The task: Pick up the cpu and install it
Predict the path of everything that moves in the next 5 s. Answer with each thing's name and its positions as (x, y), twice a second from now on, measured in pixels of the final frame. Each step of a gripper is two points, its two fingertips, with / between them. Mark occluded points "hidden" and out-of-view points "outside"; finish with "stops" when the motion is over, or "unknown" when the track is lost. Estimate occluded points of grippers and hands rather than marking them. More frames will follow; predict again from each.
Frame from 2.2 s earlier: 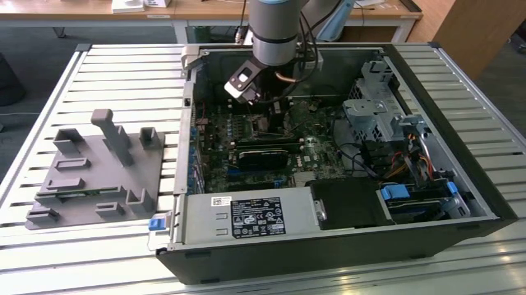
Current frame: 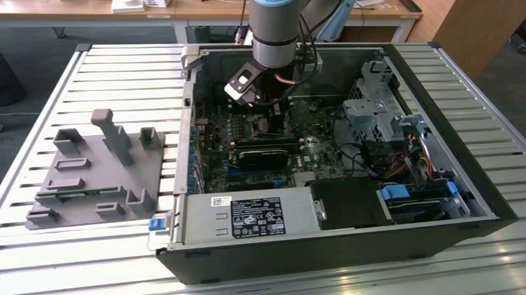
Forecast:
gripper: (273, 144)/(269, 128) (273, 141)/(269, 125) (272, 139)/(270, 127) (272, 138)/(270, 129) (271, 134)/(271, 132) stops

